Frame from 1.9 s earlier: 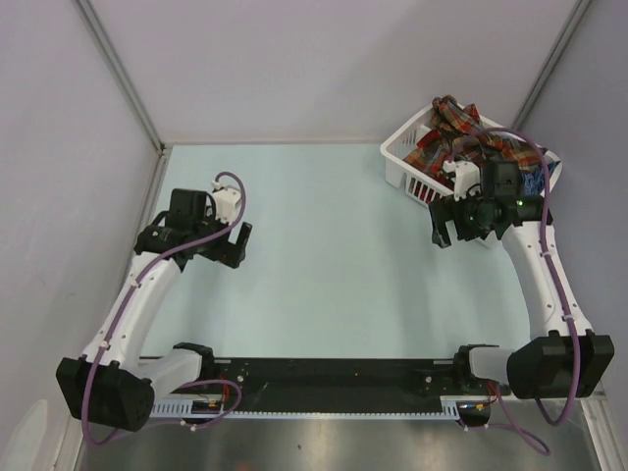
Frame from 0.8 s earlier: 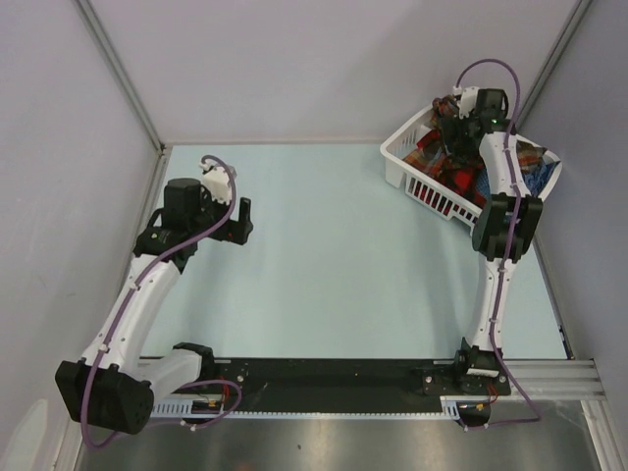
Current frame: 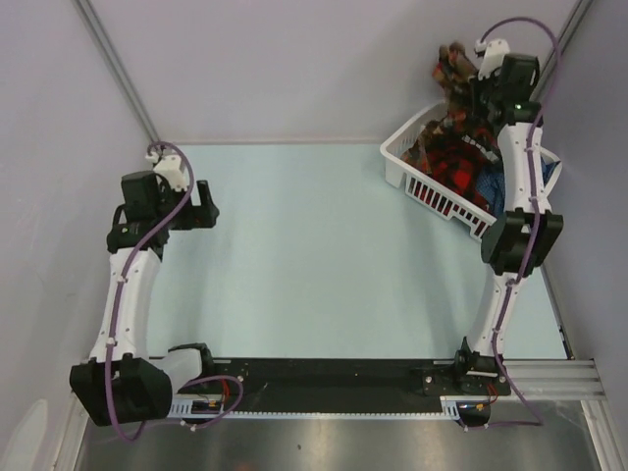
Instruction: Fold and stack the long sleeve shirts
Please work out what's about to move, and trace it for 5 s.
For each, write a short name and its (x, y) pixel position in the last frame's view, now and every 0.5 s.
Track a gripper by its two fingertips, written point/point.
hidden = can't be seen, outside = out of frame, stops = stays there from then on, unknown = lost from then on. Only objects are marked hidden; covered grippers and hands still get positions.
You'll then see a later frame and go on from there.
brown multicolour plaid shirt: (457, 114) (342, 74) (241, 117) (272, 203) (286, 241) (285, 241) (284, 241) (286, 216) (286, 225) (292, 258) (280, 258)
robot's left gripper: (186, 212)/(219, 211) (174, 217)/(205, 213) (159, 224)/(188, 215) (176, 231)/(201, 229) (223, 240)/(243, 256) (224, 252)/(244, 258) (234, 264)/(234, 264) (198, 216)/(198, 216) (183, 211)/(183, 211) (181, 242)/(181, 242) (165, 222)/(165, 222)
robot's right gripper: (473, 99)/(474, 99) (360, 22)/(360, 21) (291, 23)/(292, 22) (290, 181)/(312, 150) (354, 237)/(373, 222) (303, 246)/(317, 225) (315, 237)/(315, 236) (335, 161)/(335, 161) (347, 178)/(350, 172) (334, 201)/(347, 186) (336, 244)/(352, 228)

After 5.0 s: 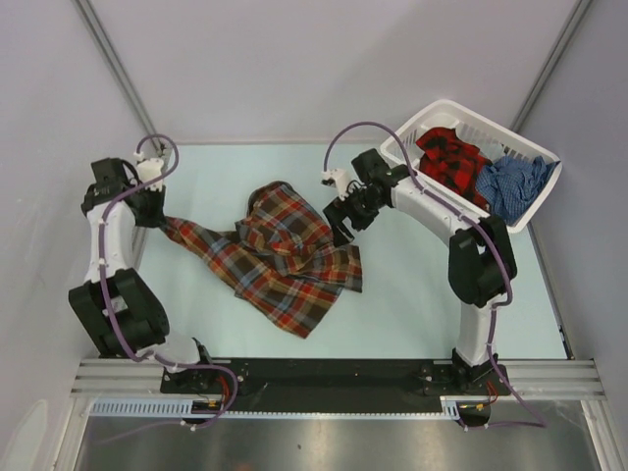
brown multicolour plaid shirt: (280, 258) (280, 263) (282, 259) (276, 255) (272, 255) (272, 255) (267, 252) (261, 250) (255, 269) (254, 275) (254, 276)
robot's left gripper: (165, 222)/(165, 222) (208, 234)/(231, 256) (234, 281)/(248, 302) (217, 205)/(245, 225) (246, 179)/(265, 197) (245, 171)/(245, 171) (194, 168)/(194, 168) (236, 134)/(236, 134) (279, 183)/(279, 183) (294, 236)/(294, 236) (295, 231)/(295, 231)
robot's right gripper: (336, 245)/(352, 228) (342, 279)/(342, 279) (328, 215)/(328, 215) (244, 165)/(244, 165) (247, 177)/(247, 177) (270, 189)/(280, 162) (320, 249)/(336, 233) (295, 290)/(295, 290) (346, 237)/(360, 216) (314, 251)/(317, 216) (327, 253)/(328, 221)

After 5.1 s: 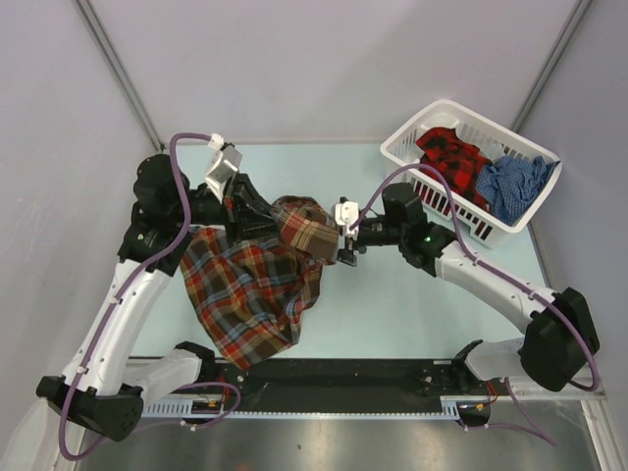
brown multicolour plaid shirt: (254, 276) (254, 273) (257, 265) (261, 261) (273, 269) (280, 256) (285, 221) (287, 217) (290, 217) (296, 228) (305, 229)
robot's left gripper: (295, 227)/(295, 227) (291, 211)/(291, 211) (272, 193)/(272, 193) (224, 151)/(237, 149) (220, 261)/(235, 279) (221, 273)/(224, 277) (204, 202)/(218, 216) (218, 277)/(228, 298) (221, 275)/(221, 275) (216, 293)/(216, 293) (204, 193)/(211, 200)
robot's right gripper: (321, 254)/(322, 223) (317, 252)/(321, 228) (318, 215)/(318, 215) (338, 184)/(338, 184) (376, 152)/(376, 152) (389, 168)/(389, 168) (387, 175)/(387, 175) (378, 174)/(378, 174) (381, 163)/(381, 163) (413, 189)/(413, 189) (395, 167)/(395, 167)

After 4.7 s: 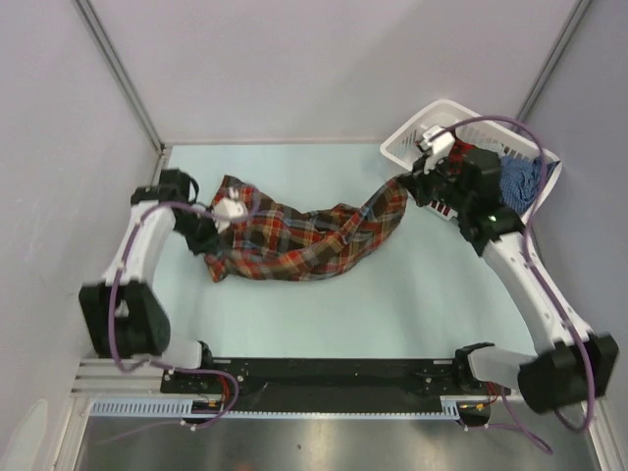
brown multicolour plaid shirt: (300, 234) (307, 227) (311, 224) (311, 223) (308, 221) (297, 197) (286, 159) (297, 168) (290, 170) (283, 173) (279, 194)
robot's left gripper: (217, 252)/(217, 252) (195, 198)/(209, 209) (235, 207)/(247, 225) (228, 202)/(233, 209) (229, 203)/(234, 210) (200, 184)/(200, 184) (116, 132)/(116, 132) (72, 158)/(72, 158) (163, 168)/(163, 168) (41, 23)/(41, 23) (185, 225)/(185, 225)
robot's right gripper: (400, 178)/(400, 178) (393, 158)/(393, 158) (390, 161)/(390, 161) (393, 159)/(393, 159) (393, 157)/(393, 157) (393, 138)/(393, 138) (408, 50)/(408, 50) (455, 67)/(455, 67) (371, 118)/(371, 118) outside (377, 179)/(377, 179)

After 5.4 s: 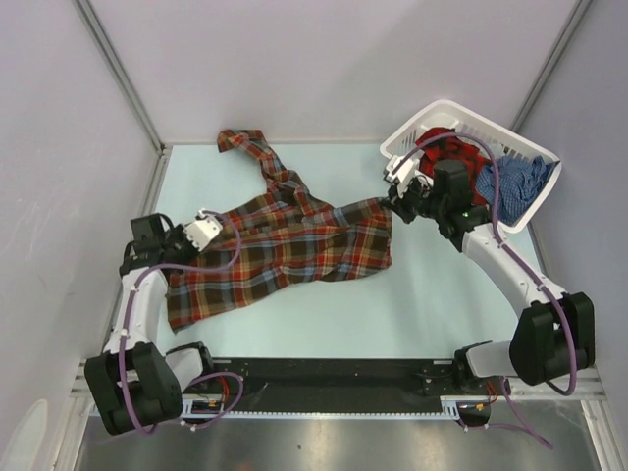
brown multicolour plaid shirt: (279, 243) (251, 146) (256, 141) (264, 178) (272, 215) (275, 227) (275, 227) (275, 227) (278, 234) (285, 247) (284, 248)
robot's left gripper: (189, 250)/(189, 250) (131, 97)/(131, 97) (155, 183)/(155, 183) (185, 270)/(186, 271) (183, 305)/(185, 310) (174, 266)/(188, 286) (170, 255)/(190, 272) (169, 256)/(190, 272) (168, 252)/(188, 263) (160, 252)/(178, 253) (171, 271)/(174, 271)
robot's right gripper: (383, 202)/(383, 202) (375, 55)/(375, 55) (392, 125)/(392, 125) (386, 237)/(386, 237) (392, 279)/(392, 279) (380, 259)/(387, 240) (347, 231)/(357, 215) (349, 234)/(349, 234) (341, 317)/(338, 305) (377, 253)/(385, 242) (391, 265)/(392, 264)

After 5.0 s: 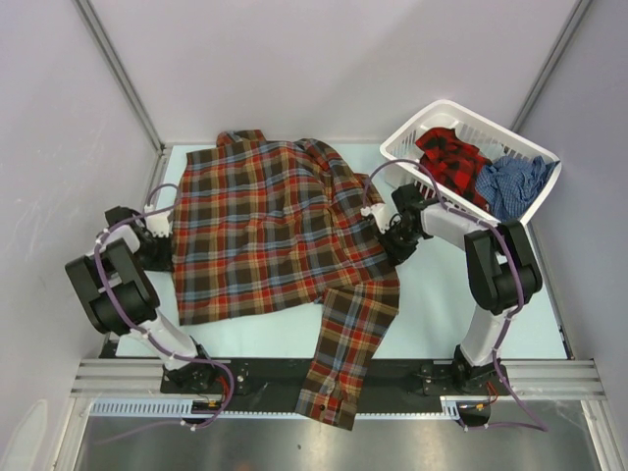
brown multicolour plaid shirt: (285, 247) (279, 264) (279, 265) (279, 265) (279, 265) (279, 264) stops
robot's left gripper: (171, 272)/(173, 272) (158, 301)/(158, 301) (152, 275)/(168, 278) (181, 188)/(196, 196) (187, 175)/(203, 184) (190, 182)/(196, 186) (180, 189)/(180, 189) (167, 177)/(184, 188) (177, 166)/(193, 178) (186, 171)/(198, 182) (193, 176)/(194, 178)
robot's right gripper: (391, 266)/(392, 265) (393, 300)/(393, 300) (376, 234)/(386, 220) (346, 181)/(362, 170) (325, 165)/(343, 154) (326, 164)/(326, 164) (352, 150)/(352, 150) (344, 152)/(350, 148) (336, 149)/(348, 139) (332, 159)/(342, 150) (336, 151)/(336, 151)

